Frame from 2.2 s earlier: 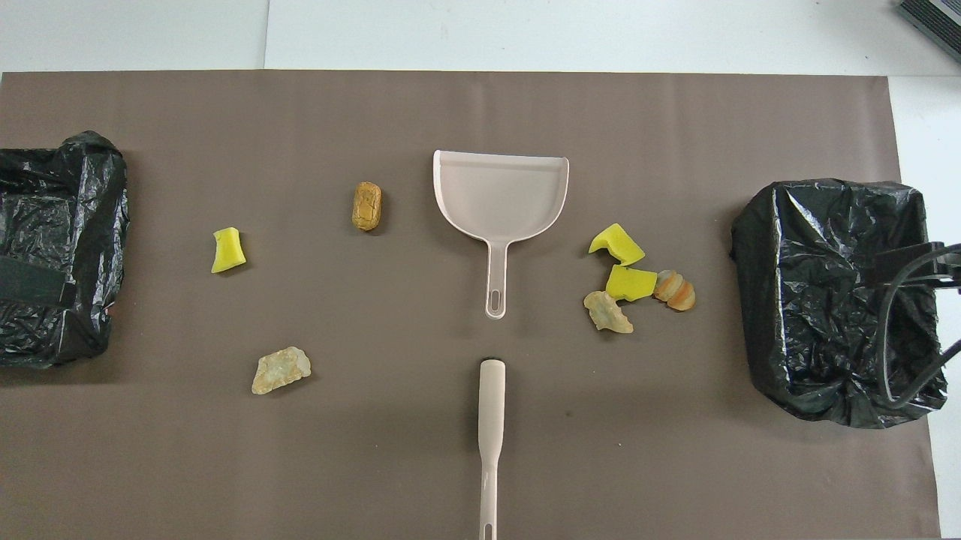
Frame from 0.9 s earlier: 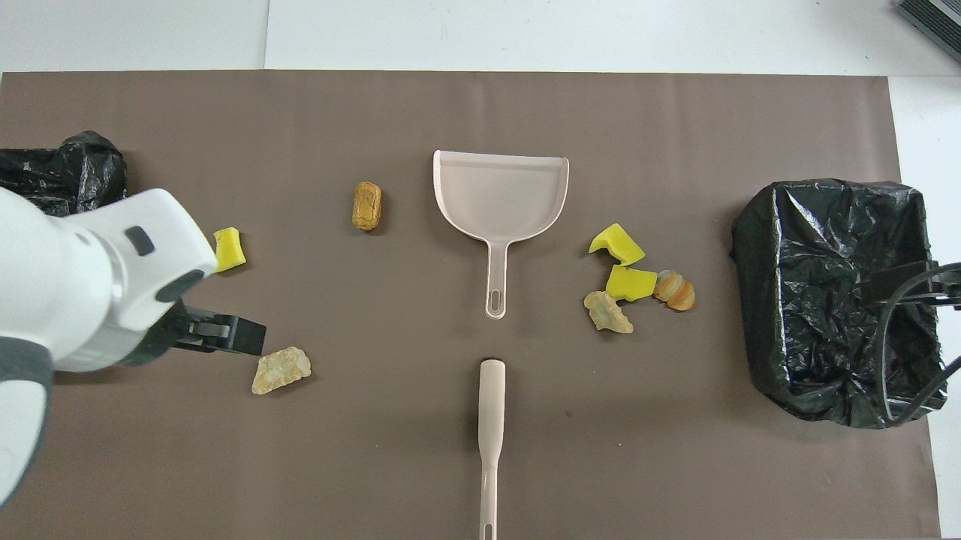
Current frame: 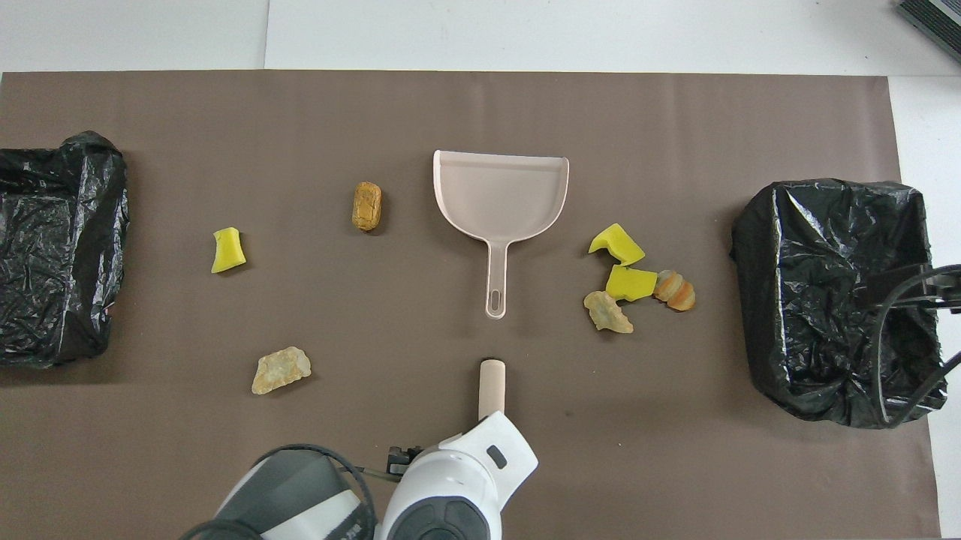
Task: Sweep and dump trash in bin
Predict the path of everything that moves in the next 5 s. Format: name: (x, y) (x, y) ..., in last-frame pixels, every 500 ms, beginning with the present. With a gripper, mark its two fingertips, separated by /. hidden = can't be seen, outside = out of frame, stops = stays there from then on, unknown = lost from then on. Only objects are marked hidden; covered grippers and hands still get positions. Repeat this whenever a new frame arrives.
pale pink dustpan: (500, 208) (500, 208) (500, 208) (500, 208) (500, 208) (500, 208) (500, 208) (500, 208) (493, 208) (509, 219) (527, 256)
beige hand brush: (491, 449) (491, 449) (491, 449) (484, 449) (447, 435) (347, 391) (239, 398) (219, 429) (269, 408) (280, 344) (237, 295)
large bread chunk with striped crust: (281, 369) (281, 369) (281, 369) (281, 369) (281, 369) (281, 369) (281, 369) (281, 369) (302, 352) (314, 333) (309, 327)
robot's left gripper: (487, 461)/(421, 453) (526, 490)/(467, 483) (524, 490)/(468, 484) (503, 485)/(477, 483) (464, 474)/(448, 474) (355, 411)/(337, 415) (251, 415)/(232, 423) (243, 455)/(227, 466) (307, 445)/(293, 456) (329, 363)/(316, 374) (246, 312)/(229, 318)
robot's right gripper: (956, 304)/(869, 300) (890, 295)/(803, 287) (765, 277)/(687, 265) (643, 257)/(575, 239) (567, 271)/(507, 256) (540, 278)/(483, 265) (530, 279)/(475, 267) (521, 286)/(480, 278) (506, 284)/(487, 282) (550, 275)/(529, 280) (606, 319)/(590, 334)

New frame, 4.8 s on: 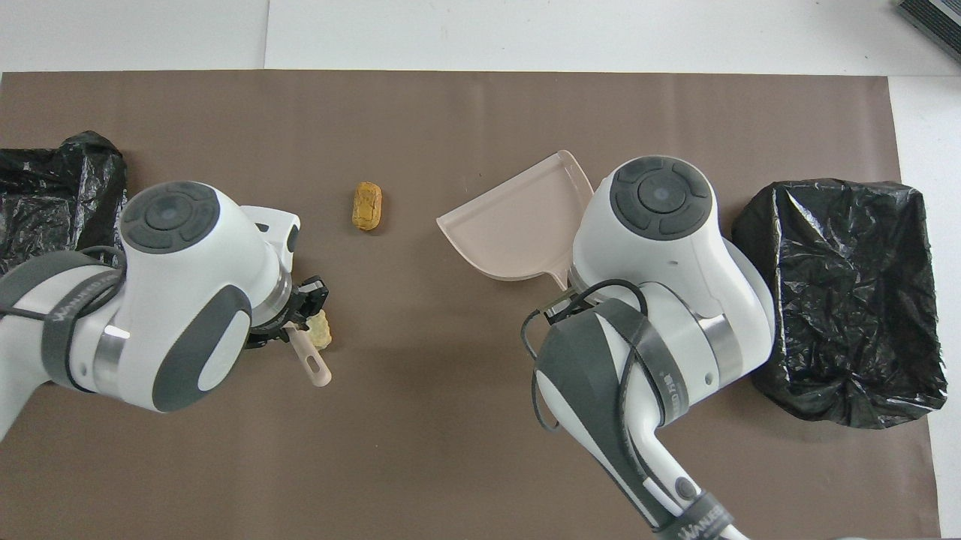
pale pink dustpan: (532, 229) (523, 286) (498, 297) (481, 302) (484, 307) (486, 310) (489, 313) (490, 314) stops
beige hand brush: (272, 297) (197, 293) (201, 301) (243, 321) (273, 355) (297, 372) (335, 352) (396, 359) (420, 361) (353, 298) (299, 216)
small yellow sponge piece: hidden (228, 251) (230, 249) (291, 262) (348, 285) (379, 292) (388, 283) (437, 286) (480, 306) (482, 306) (489, 306)
large bread chunk with striped crust: (309, 327) (309, 327) (305, 328) (311, 334) (328, 341) (344, 339) (364, 321) (437, 332) (477, 355) stops
robot's left gripper: (303, 324)/(288, 333) (206, 317)/(188, 319) (208, 326)/(191, 327) (301, 345)/(285, 343) (323, 361)/(306, 360) (297, 418)/(280, 425) (351, 375)/(336, 380) (400, 387)/(385, 383) (427, 396)/(412, 390) (333, 326)/(317, 319) (277, 239)/(263, 230)
robot's right gripper: (595, 299)/(576, 310) (611, 324)/(600, 343) (585, 324)/(577, 342) (567, 331)/(559, 348) (575, 340)/(567, 358) (582, 337)/(575, 355) (584, 335)/(578, 354) (584, 335)/(578, 354) (585, 335)/(578, 355) (585, 335)/(578, 355) (591, 345)/(583, 364)

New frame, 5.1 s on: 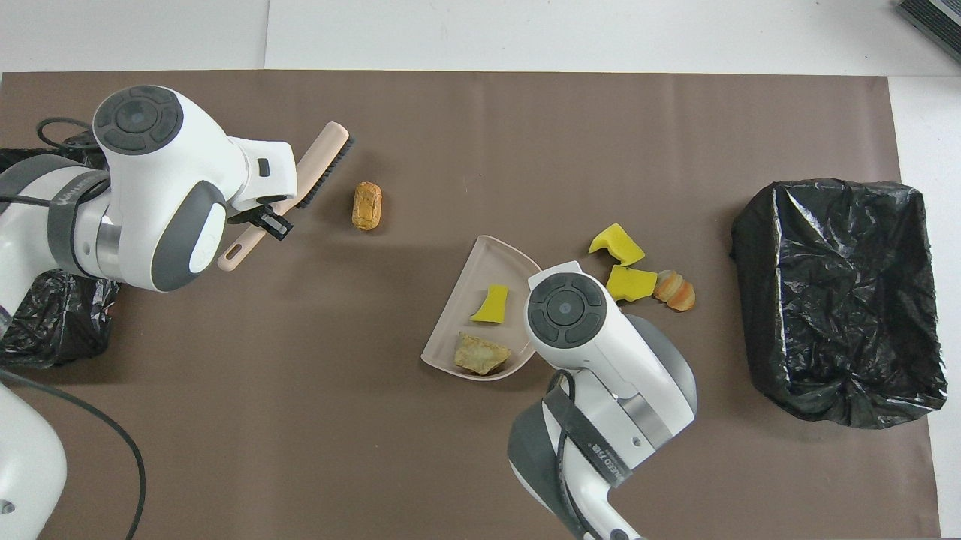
pale pink dustpan: (499, 315) (499, 315) (499, 315) (499, 315) (500, 315) (506, 313) (512, 298) (555, 245) (667, 205) (836, 231) (936, 282)
beige hand brush: (285, 195) (325, 222) (382, 290) (424, 341) (424, 336) (397, 322) (376, 334) (402, 423) (447, 471) (452, 478) (453, 478)
small yellow sponge piece: (491, 306) (491, 306) (492, 306) (495, 306) (500, 305) (504, 302) (507, 287) (549, 233) (658, 193) (829, 216) hidden
large bread chunk with striped crust: (482, 354) (482, 354) (484, 353) (488, 351) (494, 352) (494, 351) (497, 335) (536, 282) (644, 247) (814, 274) hidden
golden-brown bread roll: (366, 206) (383, 229) (425, 282) (464, 320) (470, 318) (468, 313) (471, 297) (509, 241) (617, 201) (788, 225) (917, 271)
robot's left gripper: (274, 223)/(262, 214) (300, 239)/(289, 229) (372, 323)/(363, 312) (413, 360)/(402, 351) (424, 360)/(410, 353) (403, 346)/(388, 343) (378, 360)/(361, 359) (416, 457)/(399, 459) (467, 514)/(451, 515) (464, 516)/(448, 518) (470, 507)/(445, 509)
robot's right gripper: (591, 345)/(583, 364) (592, 346)/(583, 364) (592, 346)/(583, 364) (592, 346)/(583, 365) (593, 346)/(584, 364) (600, 344)/(592, 362) (600, 327)/(592, 345) (638, 282)/(627, 301) (760, 243)/(748, 263) (958, 270)/(949, 292) outside

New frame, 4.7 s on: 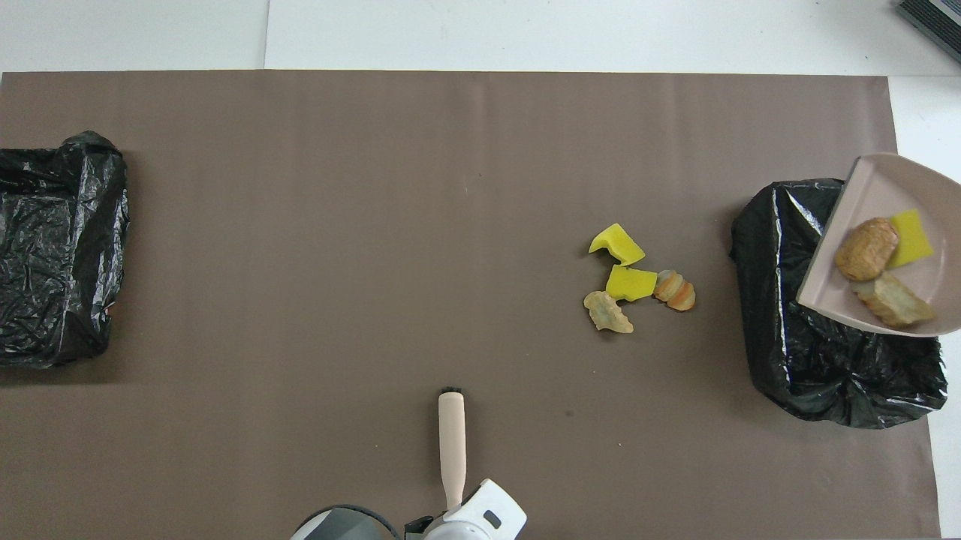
pale pink dustpan: (908, 258) (954, 297) (959, 304) (959, 309) (959, 287) (885, 239) (720, 206) (548, 215) (462, 241) (450, 238) (451, 235)
small yellow sponge piece: (907, 240) hidden (947, 287) (898, 305) hidden (887, 309) hidden (887, 309) stops
large bread chunk with striped crust: (893, 300) hidden (937, 347) (843, 340) (823, 339) (823, 339) hidden (823, 339) stops
golden-brown bread roll: (866, 249) (948, 285) (907, 301) (853, 293) (844, 291) (844, 291) hidden (844, 291) stops
robot's left gripper: (465, 517)/(450, 517) (478, 487)/(435, 489) (435, 385)/(363, 379) (280, 280)/(193, 268) (226, 286)/(139, 267) (209, 283)/(123, 263) (211, 279)/(127, 260) (213, 280)/(129, 261) (212, 281)/(127, 262) (206, 279)/(121, 261) (193, 278)/(107, 261)
robot's right gripper: outside outside outside outside outside outside (806, 275)/(781, 289) (571, 293)/(548, 296) (454, 324)/(434, 322) (455, 307)/(435, 305) (475, 303)/(430, 299)

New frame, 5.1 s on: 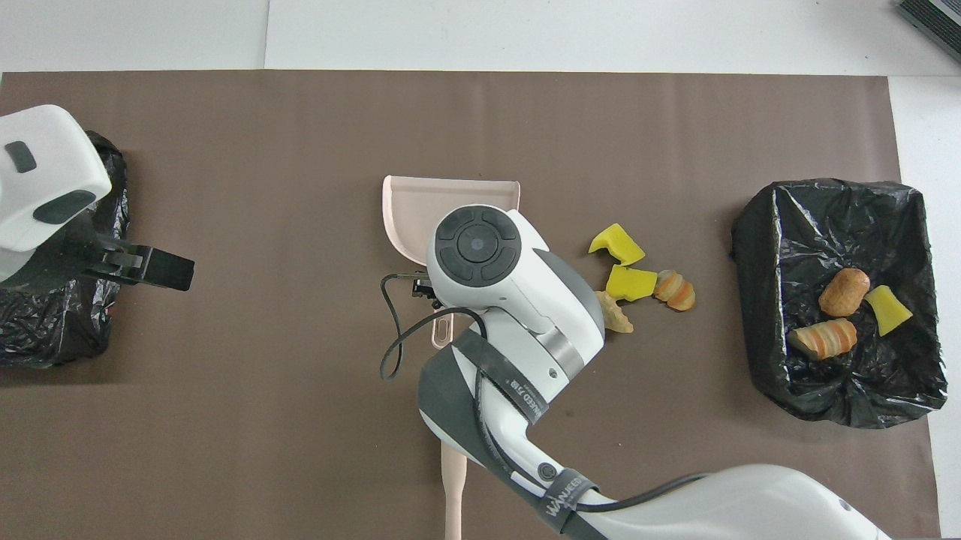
pale pink dustpan: (451, 235) (451, 235) (451, 235) (451, 235) (451, 235) (461, 233) (450, 215) (436, 214) (440, 237) (430, 268) (434, 305)
beige hand brush: (453, 478) (453, 478) (453, 478) (453, 478) (453, 478) (461, 480) (464, 480) (495, 471) (583, 432) (669, 332) (691, 307)
robot's left gripper: (184, 277)/(96, 262) (212, 262)/(128, 245) (391, 245)/(324, 230) (475, 275)/(418, 263) (468, 287)/(414, 277) (460, 284)/(439, 281) (451, 272)/(432, 267) (416, 269)/(398, 260) (401, 284)/(388, 268) (383, 298)/(375, 279) (383, 333)/(378, 314)
robot's right gripper: (497, 299)/(441, 293) (515, 394)/(442, 389) (501, 510)/(432, 507) (496, 516)/(435, 510) (488, 521)/(430, 513) (477, 517)/(447, 513) (468, 515)/(453, 512) (493, 512)/(476, 508) (595, 478)/(576, 476) (692, 360)/(674, 363) (724, 326)/(707, 331)

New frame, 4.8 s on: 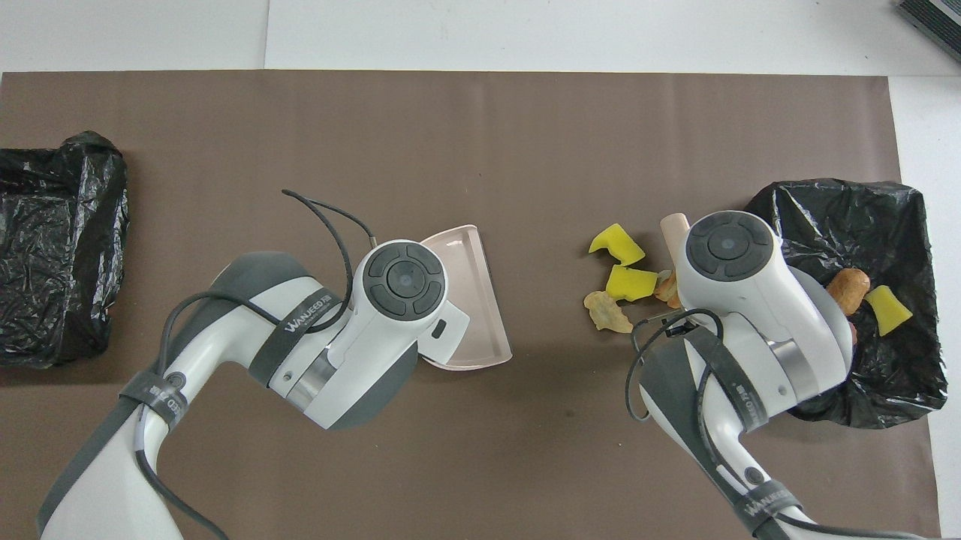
pale pink dustpan: (435, 303) (431, 310) (426, 313) (421, 317) (420, 325) (431, 336) (434, 340) (423, 338) (416, 332) stops
beige hand brush: (698, 303) (676, 316) (617, 327) (593, 334) (634, 341) (550, 373) (517, 381) (550, 350) (577, 300) (532, 349) (494, 383)
notched yellow sponge piece: (617, 243) (616, 243) (559, 259) (517, 272) (517, 272) (512, 267) (503, 264) (500, 264) (497, 285) (474, 308) (452, 318)
chunky yellow sponge piece: (631, 283) (629, 283) (566, 299) (518, 310) (518, 310) (487, 297) (462, 292) (452, 291) (441, 283) (431, 285) (422, 287)
pale bread scrap: (607, 312) (607, 312) (559, 336) (522, 354) (522, 354) (494, 363) (460, 372) (445, 371) (440, 362) (432, 367) (428, 370)
small striped croissant piece: (674, 289) hidden hidden (555, 323) (557, 324) (509, 331) (470, 338) (458, 338) (450, 328) (437, 332) (423, 332)
robot's left gripper: (386, 328)/(381, 308) (380, 338)/(374, 319) (370, 342)/(365, 323) (368, 344)/(362, 326) (363, 350)/(359, 331) (367, 363)/(364, 343) (370, 362)/(367, 343) (365, 360)/(362, 340) (359, 357)/(354, 338) stops
robot's right gripper: (723, 325)/(706, 329) (698, 334)/(683, 339) (612, 367)/(597, 370) (620, 352)/(603, 354) (653, 366)/(637, 368) (568, 394)/(553, 397) (517, 414)/(501, 417) (569, 380)/(553, 382) (596, 321)/(581, 326) (550, 372)/(536, 377) (510, 417)/(495, 421)

